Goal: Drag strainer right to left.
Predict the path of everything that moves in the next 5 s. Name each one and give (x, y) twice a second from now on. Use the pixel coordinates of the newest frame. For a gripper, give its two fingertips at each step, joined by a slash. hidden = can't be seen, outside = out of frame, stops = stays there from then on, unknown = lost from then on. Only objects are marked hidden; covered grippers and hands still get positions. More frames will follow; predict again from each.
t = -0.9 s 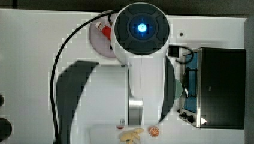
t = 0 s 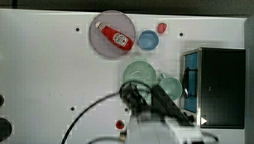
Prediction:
green oval strainer: (140, 86) (140, 86) (140, 86) (140, 86) (135, 88) (124, 87) (114, 86) (104, 87) (93, 87) (83, 84) (71, 87)
gripper: (153, 115)/(134, 92) (140, 111)/(133, 94) (136, 95)/(133, 77) (131, 92)/(129, 75) (121, 98)/(121, 82) (112, 98)/(110, 83) (100, 93)/(99, 77) (91, 96)/(91, 80) (79, 93)/(79, 77) (68, 86)/(68, 69) (59, 93)/(59, 77)

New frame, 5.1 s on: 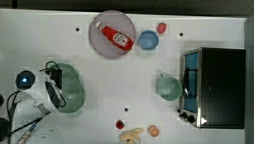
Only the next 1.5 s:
green oval strainer: (67, 88) (62, 88) (58, 88) (59, 88)
gripper: (56, 94)/(57, 78) (48, 92)/(49, 76) (53, 97)/(53, 82) (63, 92)/(59, 73)

